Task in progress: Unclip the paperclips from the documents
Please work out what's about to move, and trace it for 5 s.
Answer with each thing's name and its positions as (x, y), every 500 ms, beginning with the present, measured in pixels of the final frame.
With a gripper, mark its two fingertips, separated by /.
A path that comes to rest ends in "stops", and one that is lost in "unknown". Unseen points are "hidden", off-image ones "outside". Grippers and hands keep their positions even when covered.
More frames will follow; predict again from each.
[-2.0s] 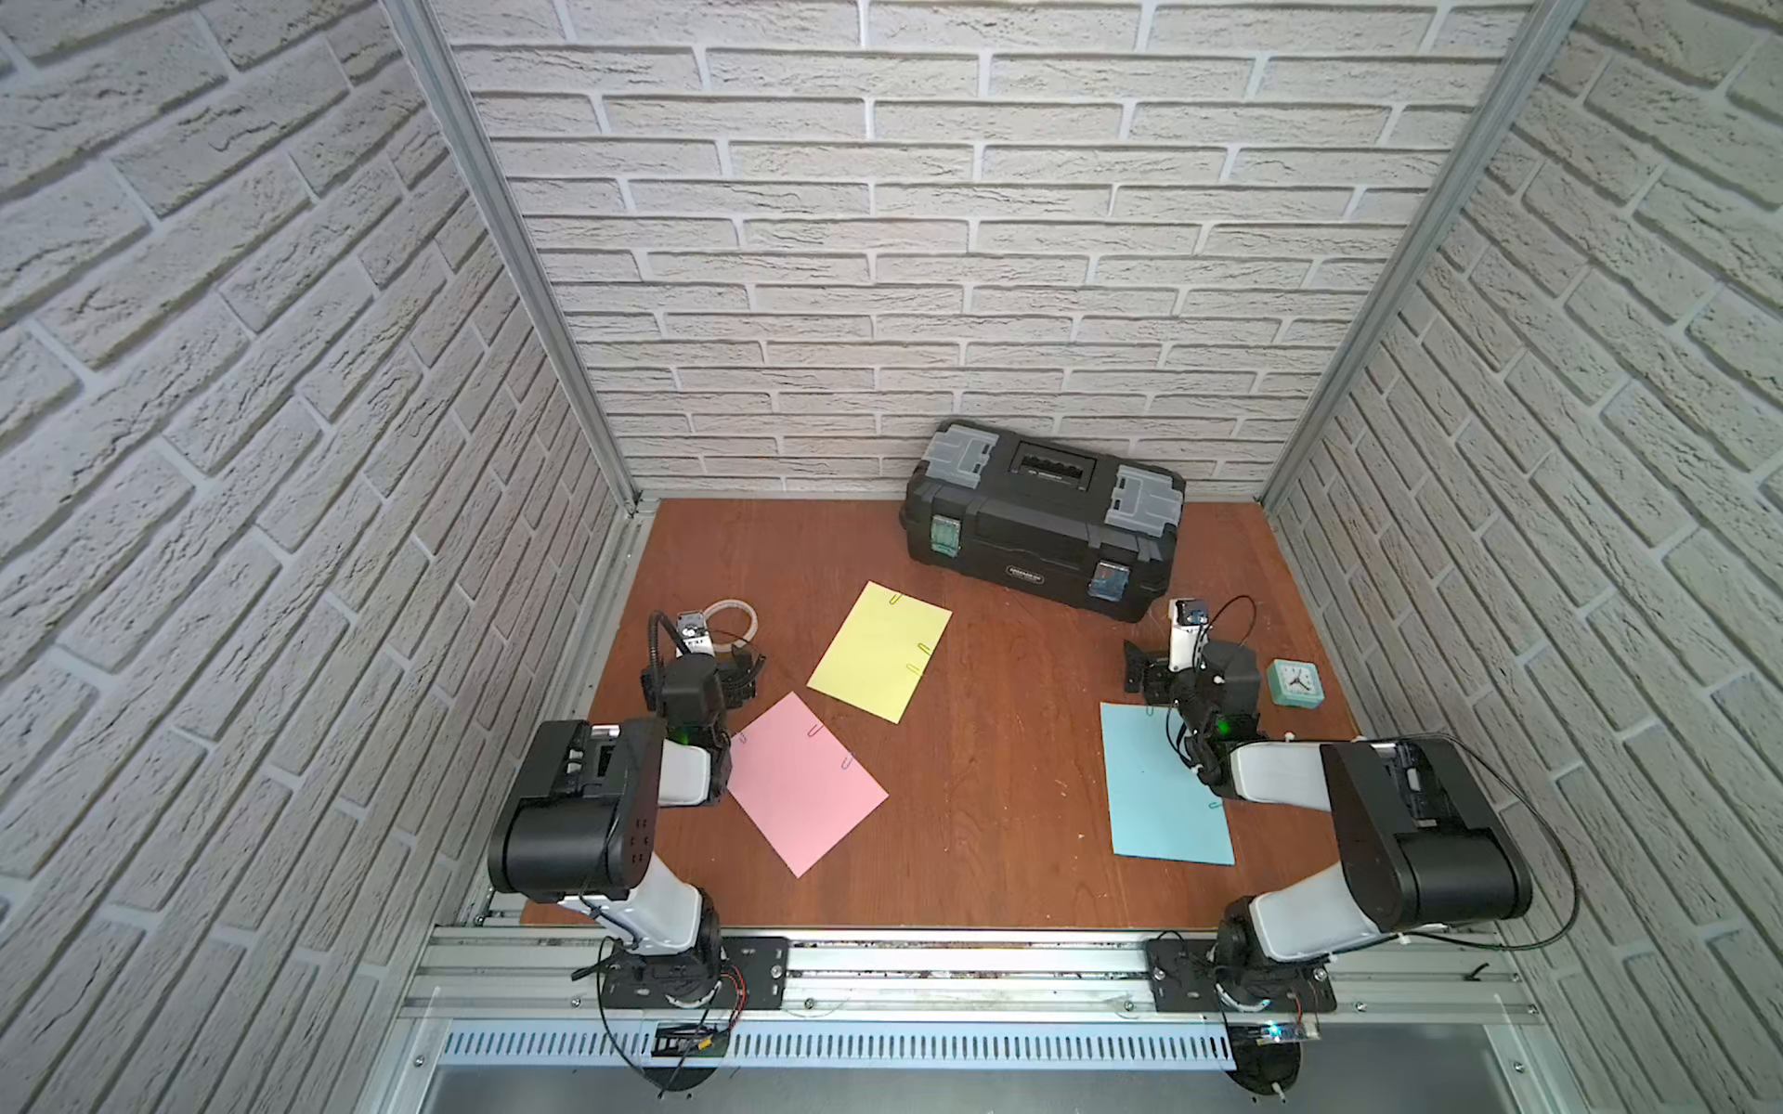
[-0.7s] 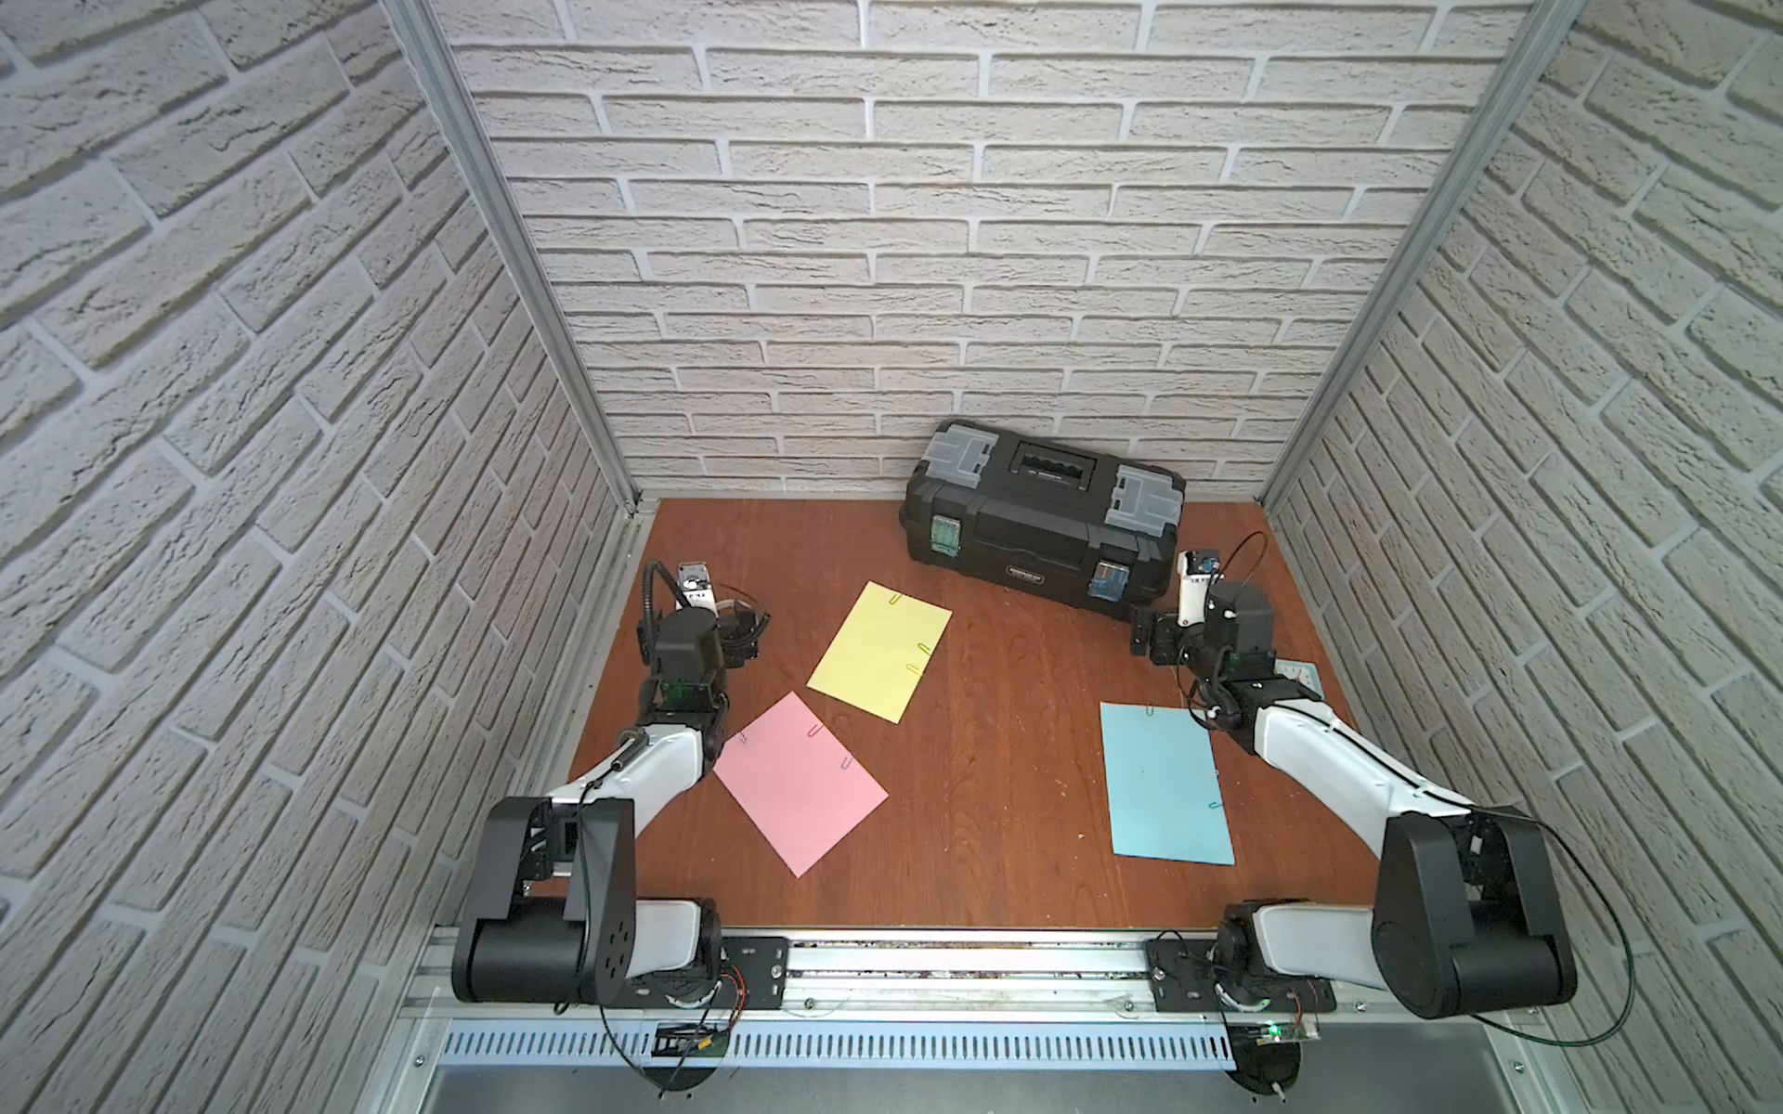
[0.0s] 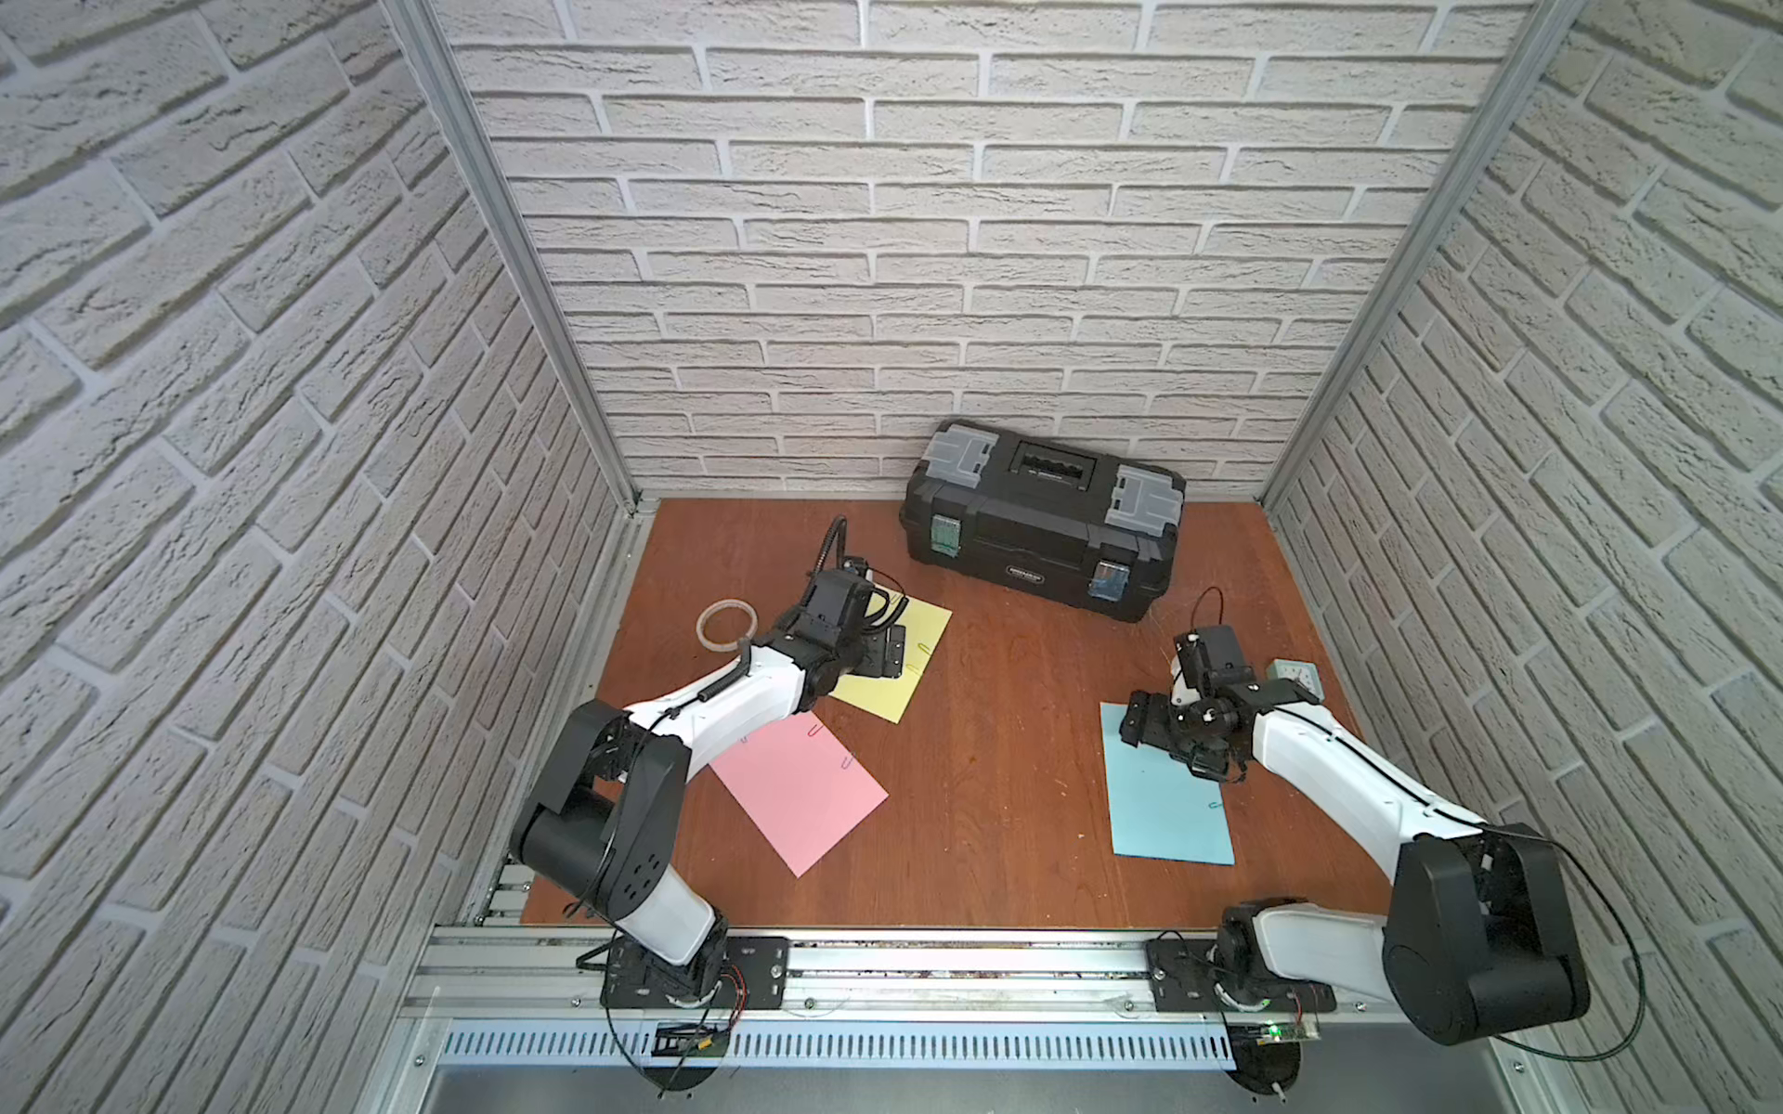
blue paper document: (1164, 783) (1164, 783) (1135, 771) (1123, 766) (1104, 766) (1068, 766) (1028, 766) (1000, 771) stops
first small paperclip: hidden hidden hidden (1103, 702) (1093, 700) (1059, 698) (1014, 696) (1020, 705) (1020, 705) hidden (1003, 702)
second small paperclip: hidden hidden (1170, 755) hidden hidden hidden hidden hidden (1050, 769) stops
third small paperclip: (1217, 805) (1217, 805) (1188, 793) (1176, 788) (1156, 788) (1118, 785) (1078, 780) (1048, 797) stops
robot's left gripper: (833, 635)/(895, 642) (859, 641)/(920, 648) (857, 647)/(919, 654) (865, 645)/(926, 652) (871, 647)/(931, 656) (886, 654)/(944, 664) (898, 677)/(953, 686) (915, 704)/(969, 712) (928, 716)/(970, 718) (941, 724)/(973, 724) (944, 726)/(976, 725)
robot's right gripper: (1123, 728)/(1180, 750) (1085, 749)/(1137, 772) (1037, 723)/(1092, 743) (1119, 721)/(1180, 748) (1107, 744)/(1167, 774) (1036, 741)/(1096, 764) (1022, 752)/(1080, 767) (1006, 762)/(1064, 773) (1021, 741)/(1073, 754) (1012, 730)/(1056, 742) (1002, 728)/(1048, 741)

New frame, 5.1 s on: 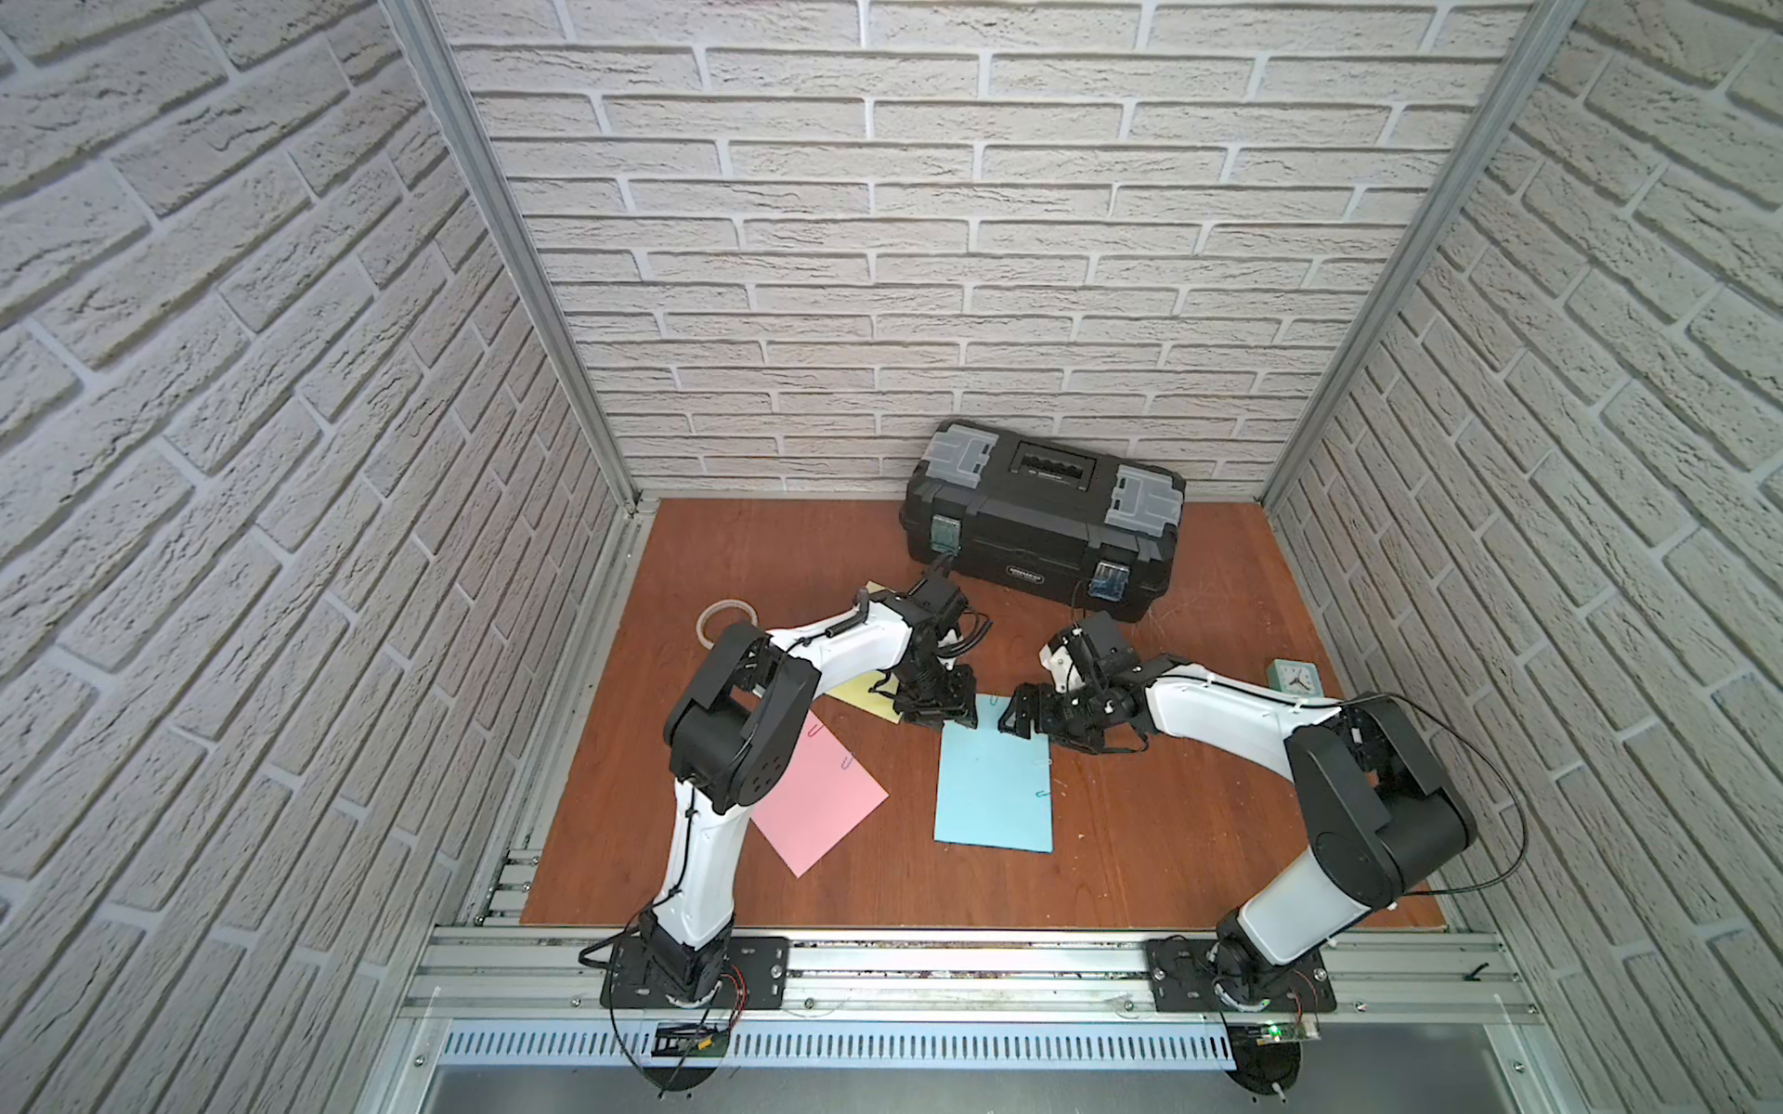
blue paper document: (995, 771) (990, 768) (987, 767) (988, 759) (982, 718) (972, 702) (968, 693) (964, 661) (966, 640) stops
first small paperclip: (1003, 702) (999, 696) (999, 695) (1010, 686) (1025, 643) (1016, 626) (1013, 618) (1008, 598) (1010, 582) stops
second small paperclip: (1042, 766) (1033, 758) (1023, 754) (1025, 748) (1023, 710) (1016, 693) (1012, 685) (1002, 663) (1006, 650) (1016, 651) (1022, 659)
third small paperclip: (1042, 794) (1033, 789) (1026, 785) (1025, 781) (1013, 746) (1002, 729) (997, 720) (986, 694) (988, 681) (996, 684) (1005, 693)
robot's left gripper: (944, 727)/(976, 726) (948, 728)/(978, 726) (949, 728)/(978, 726) (933, 697)/(962, 689) (953, 651)/(982, 637) (978, 648)/(1000, 639) (989, 647)/(996, 644) (988, 631)/(989, 631) (980, 598)/(980, 598) stops
robot's right gripper: (1000, 727)/(1047, 741) (988, 725)/(1035, 739) (991, 736)/(1014, 742) (1003, 725)/(1020, 730) (1006, 689)/(1017, 693) (993, 671)/(1001, 674) (994, 673)/(1002, 675) (1003, 672)/(1023, 675) (1015, 659)/(1037, 659) (1015, 630)/(1020, 619) (1020, 626)/(1020, 624)

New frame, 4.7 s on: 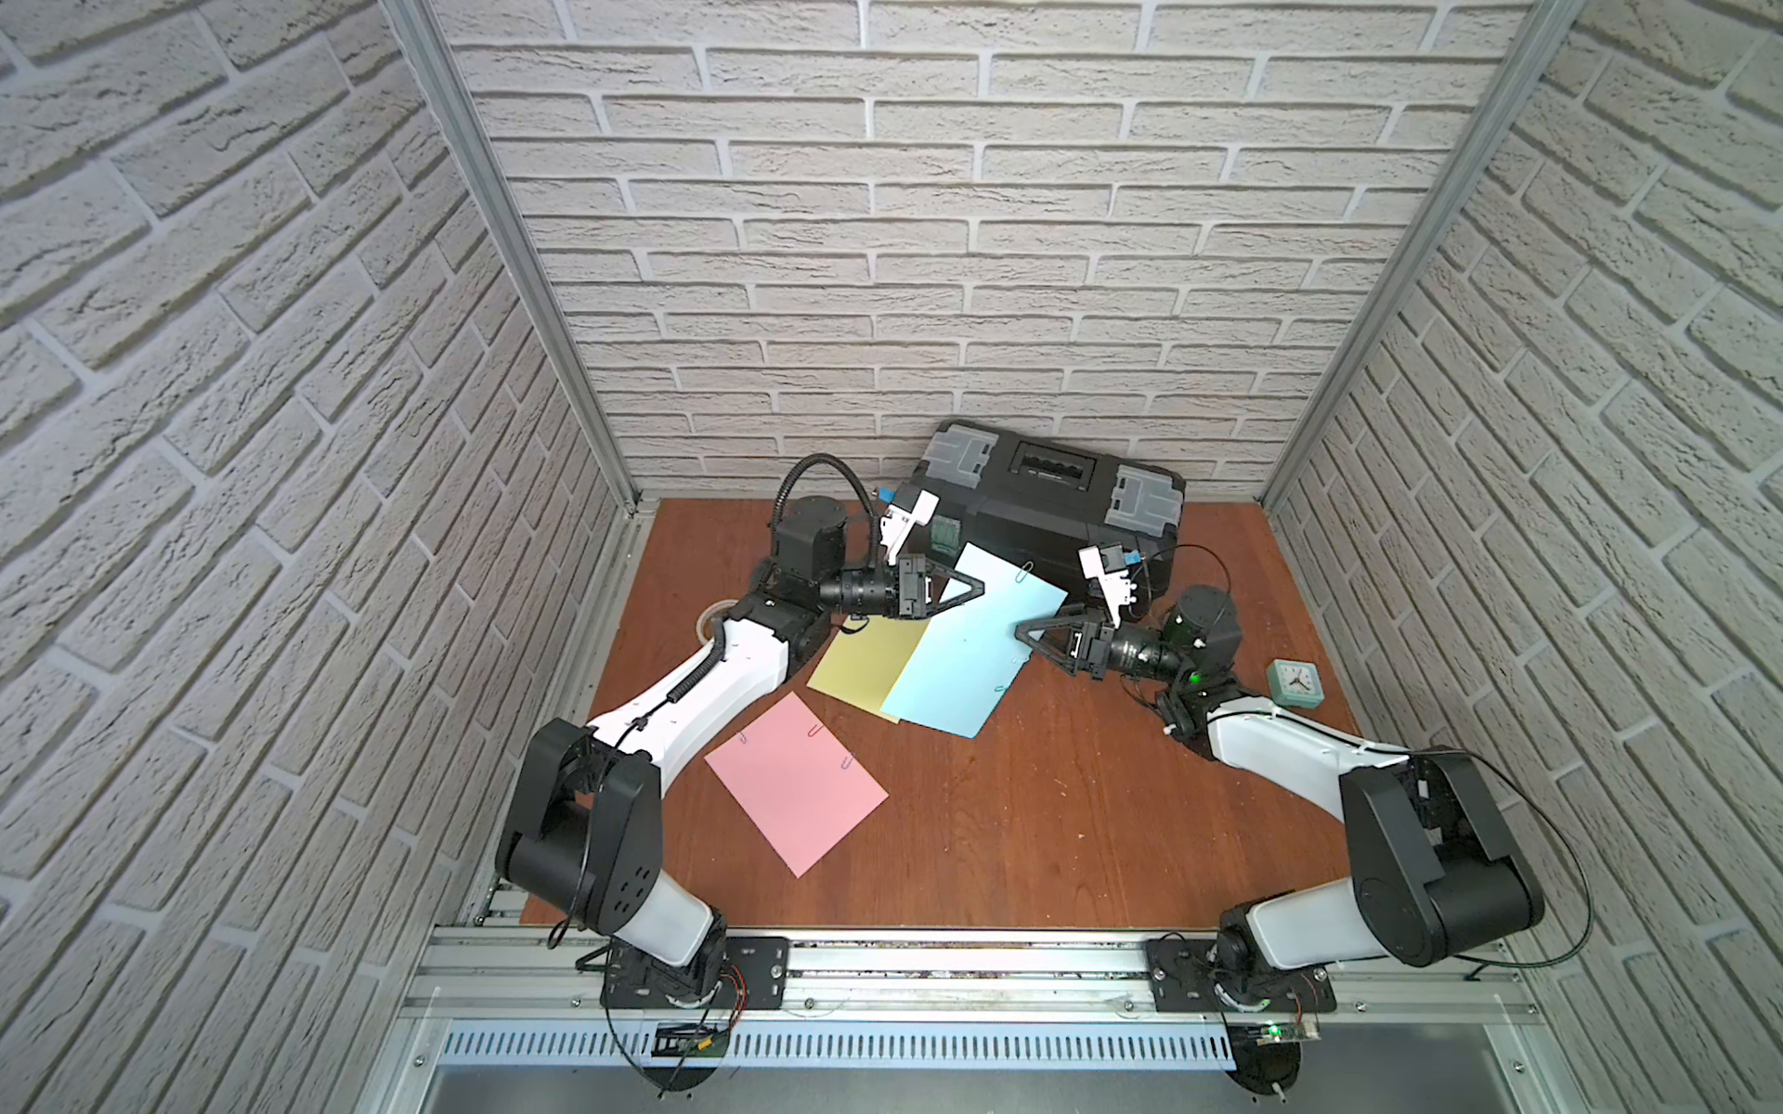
blue paper document: (972, 641) (978, 654) (982, 672) (982, 688) (964, 687) (954, 701) stops
first small paperclip: (1017, 576) (1015, 580) (1007, 592) (1001, 605) (997, 625) (996, 647) stops
second small paperclip: (1017, 652) (1025, 664) (1035, 675) (1039, 685) (1014, 686) (1001, 705) (1003, 719) stops
third small paperclip: (997, 685) (1009, 699) (1022, 713) (1028, 725) (1000, 718) (984, 734) (986, 749) stops
robot's left gripper: (982, 589)/(983, 589) (977, 595)/(977, 595) (975, 615)/(979, 615) (982, 614)/(982, 614) (976, 627)/(977, 627) (976, 657)/(977, 657) stops

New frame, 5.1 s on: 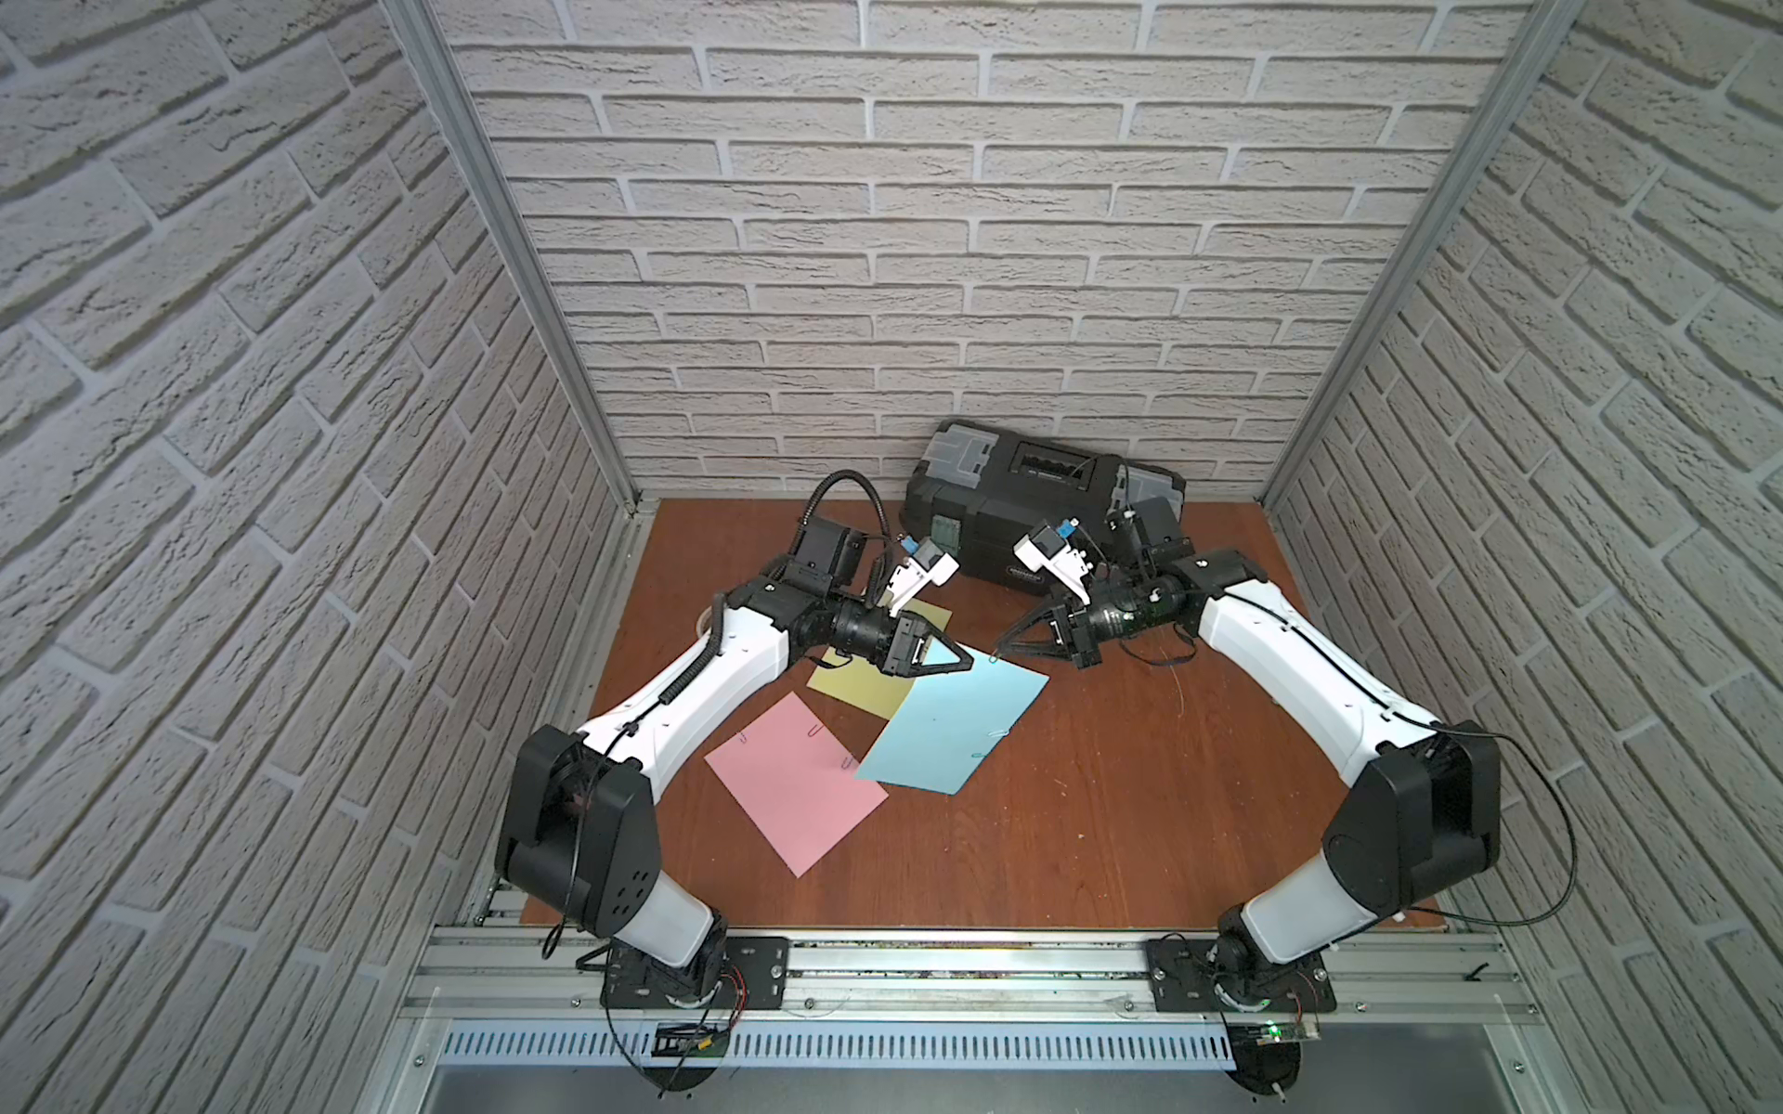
blue paper document: (953, 716) (951, 716) (954, 707) (960, 693) (967, 680) (970, 670) (972, 664) (968, 663) (967, 674) stops
first small paperclip: (1000, 646) (1018, 626) (1058, 634) (1113, 661) (1168, 688) (1187, 700) (1182, 702) (1181, 702) (1181, 702) hidden hidden
second small paperclip: (1000, 721) (998, 721) (1001, 711) (1008, 695) (1014, 678) (1017, 667) (1017, 659) (1015, 657) (1016, 668) stops
third small paperclip: (978, 752) (976, 752) (980, 742) (988, 725) (997, 709) (1001, 697) (1003, 689) (1001, 688) (1002, 701) (1005, 705) (1012, 714)
robot's left gripper: (969, 663)/(970, 663) (969, 665)/(969, 665) (969, 641)/(969, 642) (975, 617)/(975, 617) (980, 616)/(980, 616) (980, 617)/(981, 617) (977, 609)/(978, 609) (970, 603)/(970, 603) stops
robot's right gripper: (1000, 645)/(1000, 645) (1009, 624)/(1009, 624) (1078, 640)/(1078, 640) (1170, 676)/(1170, 676) (1195, 702)/(1195, 702) (1189, 695)/(1206, 710) (1151, 679)/(1176, 691) (1047, 654)/(1068, 642) (1012, 651)/(1019, 630) (1003, 651)/(1002, 640) (1002, 647)/(1002, 647)

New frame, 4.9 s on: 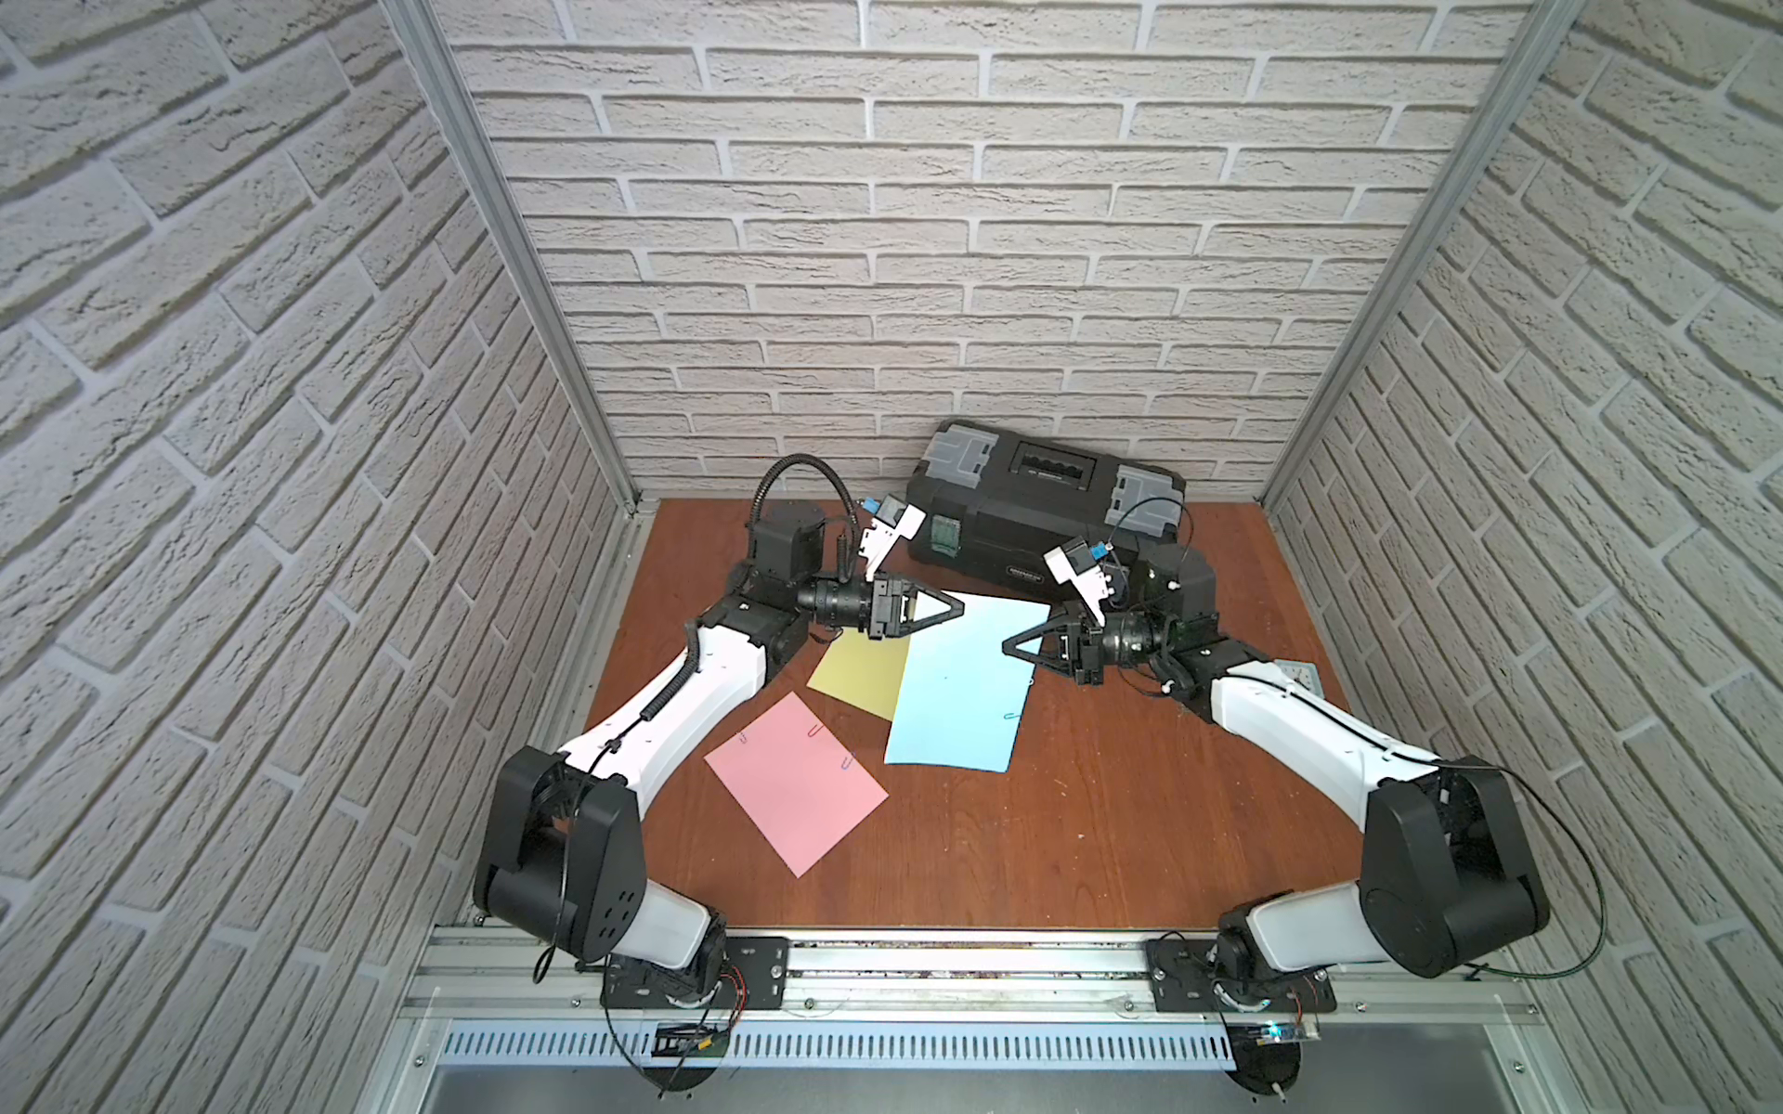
blue paper document: (964, 682) (967, 668) (969, 649) (969, 650) (969, 651) (966, 651) (959, 648) stops
second small paperclip: (1022, 680) (1025, 671) (1028, 649) (1028, 650) (1028, 652) (1025, 650) (1017, 647) stops

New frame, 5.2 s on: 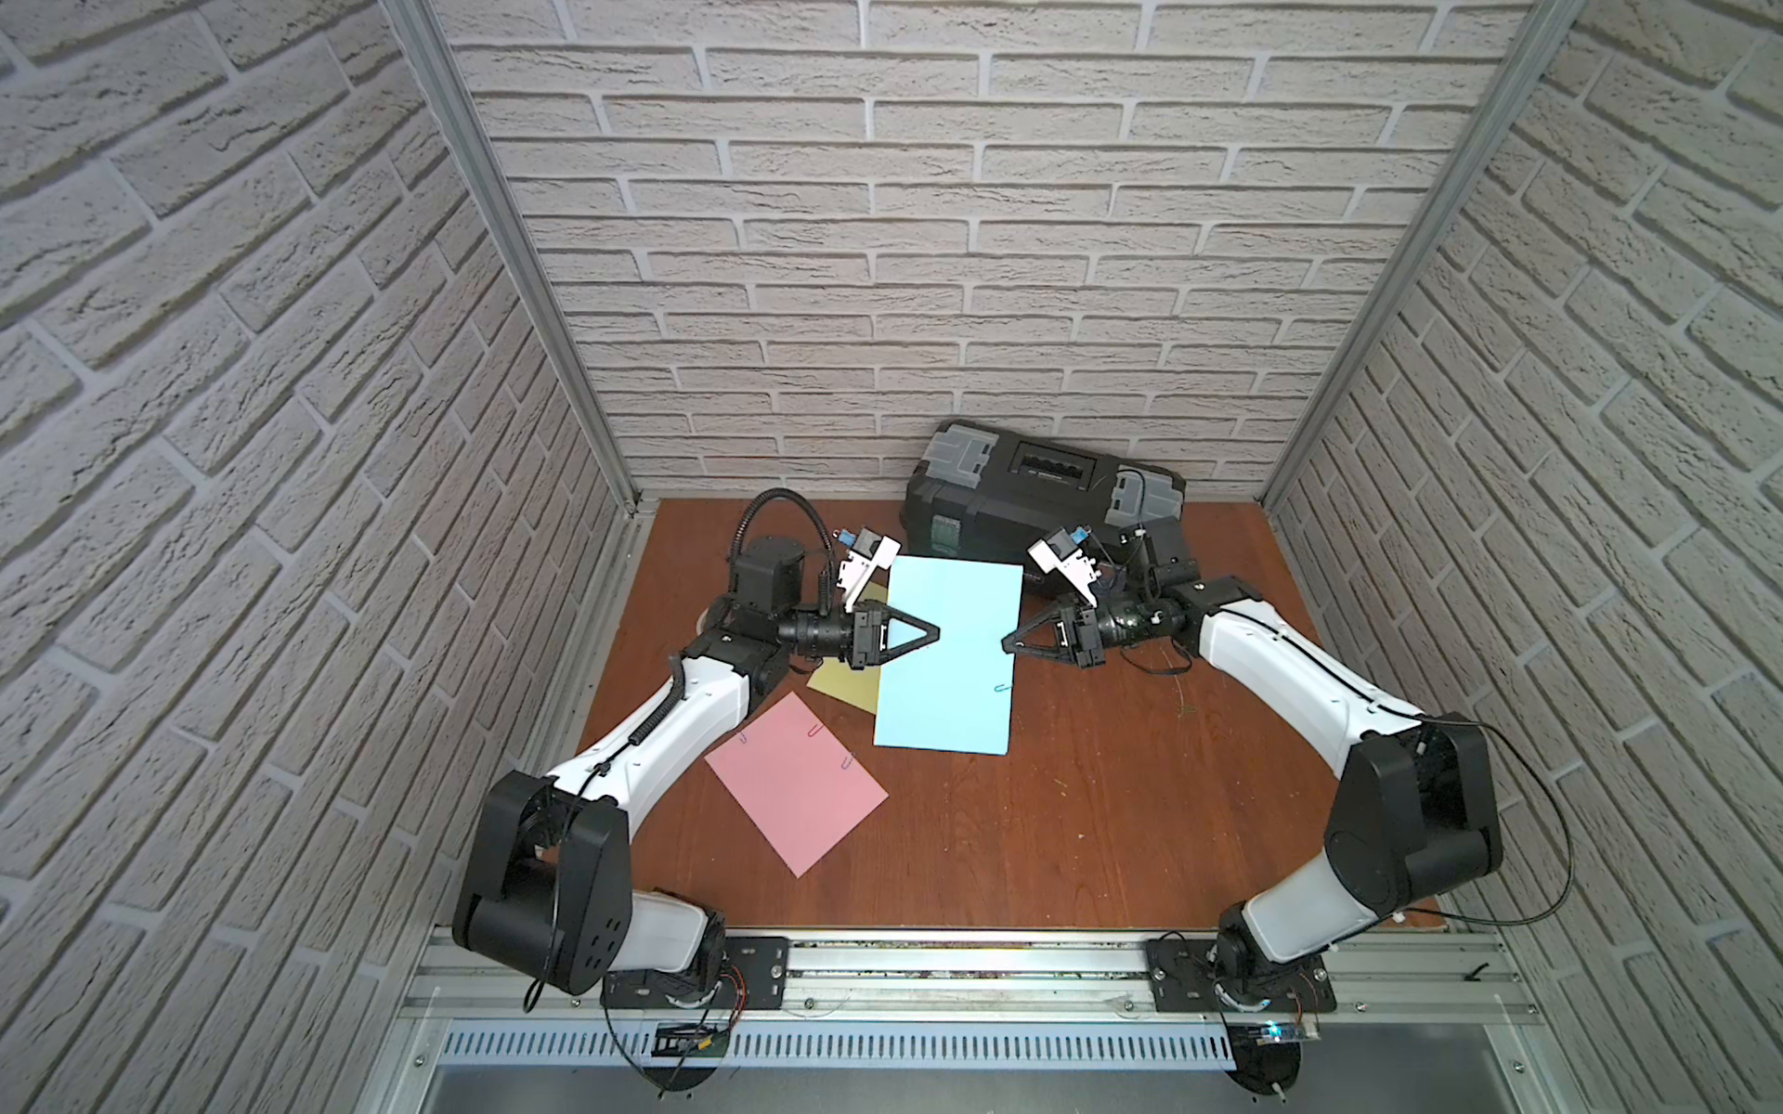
second small paperclip: (1008, 643) (1008, 643) (1024, 641) (1083, 659) (1152, 695) (1168, 723) stops
robot's left gripper: (936, 634)/(936, 634) (931, 632)/(931, 632) (928, 631)/(929, 631) (928, 630)/(929, 630) (931, 621)/(931, 621) (934, 620)/(934, 620) (934, 625)/(934, 625) (936, 622)/(937, 622) (945, 625)/(945, 625) (956, 615)/(956, 615) (962, 609)/(962, 610)
robot's right gripper: (1006, 644)/(1005, 644) (1008, 643)/(1008, 642) (1023, 638)/(1023, 638) (1084, 655)/(1084, 655) (1155, 694)/(1155, 694) (1171, 724)/(1172, 725) (1171, 718)/(1191, 730) (1084, 665)/(1109, 669) (1016, 646)/(1028, 631) (995, 641)/(999, 627) (995, 628)/(995, 625)

